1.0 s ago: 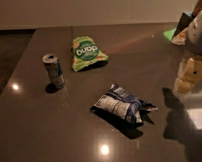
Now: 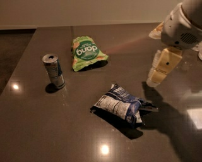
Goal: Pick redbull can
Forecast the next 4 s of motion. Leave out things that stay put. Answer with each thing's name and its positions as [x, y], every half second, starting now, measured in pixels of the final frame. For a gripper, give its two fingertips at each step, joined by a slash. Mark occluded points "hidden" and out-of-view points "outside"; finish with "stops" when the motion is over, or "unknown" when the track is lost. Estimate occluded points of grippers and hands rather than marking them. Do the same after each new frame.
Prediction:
Red Bull can: [54, 71] [54, 71] [54, 71] [54, 71] [54, 71] [54, 71] [54, 71] [53, 67] [53, 64]
robot gripper: [151, 85]/[150, 35] [121, 82]/[122, 35] [94, 80]/[98, 36] [76, 82]/[82, 40] [64, 83]/[71, 45] [55, 83]/[62, 48] [48, 83]/[55, 52] [47, 74]/[52, 53] [45, 65]/[48, 54]

